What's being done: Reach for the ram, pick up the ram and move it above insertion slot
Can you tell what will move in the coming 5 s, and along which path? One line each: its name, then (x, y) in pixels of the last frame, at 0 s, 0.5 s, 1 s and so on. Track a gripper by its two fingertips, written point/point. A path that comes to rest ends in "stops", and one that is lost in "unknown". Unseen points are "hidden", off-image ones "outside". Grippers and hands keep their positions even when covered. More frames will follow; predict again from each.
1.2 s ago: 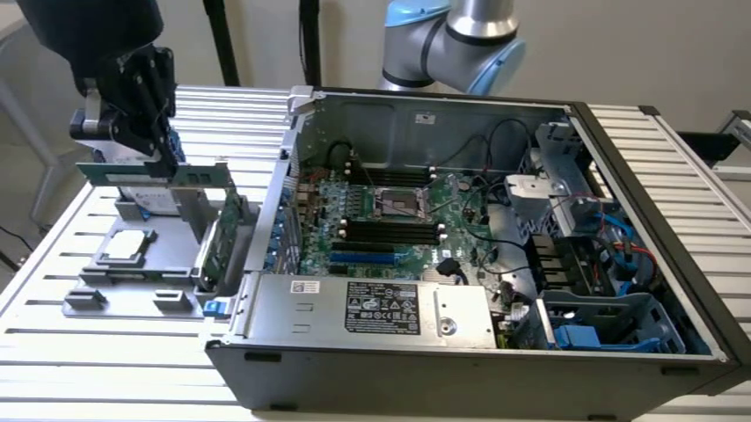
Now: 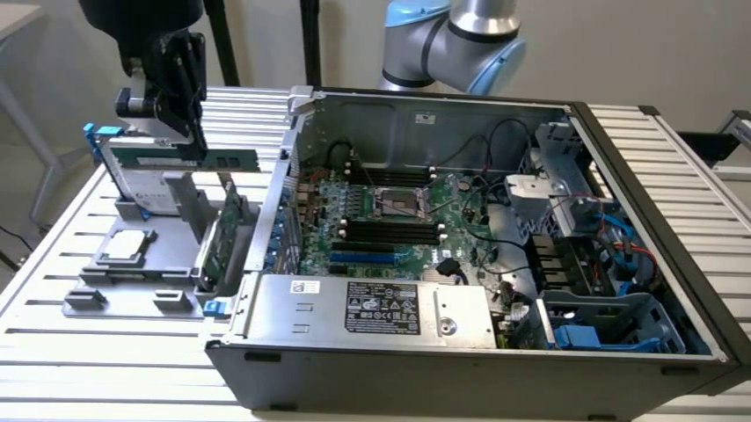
green RAM stick: (185, 159) (207, 155) (224, 152) (242, 150) (261, 148) (280, 146) (298, 144) (317, 141) (335, 138) (354, 135) (368, 132)
gripper: (201, 156)/(201, 158) (218, 153)/(217, 155) (237, 150)/(236, 152) (256, 148)/(255, 150) (274, 146)/(274, 148) (294, 145)/(294, 146) (316, 143)/(316, 145) (339, 142)/(339, 144) (361, 140)/(361, 141) (376, 136)/(376, 138) (385, 131)/(385, 133)

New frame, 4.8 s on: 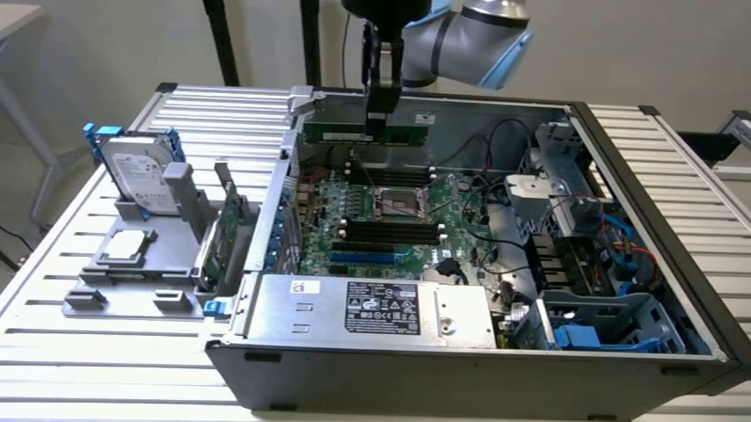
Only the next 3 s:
green RAM stick: (365, 134) (373, 129) (380, 125) (385, 124) (390, 123) (395, 122) (400, 121)
gripper: (381, 133)/(382, 135) (389, 128)/(389, 130) (396, 124)/(396, 125) (401, 121)/(401, 122) (407, 120)/(407, 122) (413, 119)/(414, 120) (415, 119)/(415, 120)

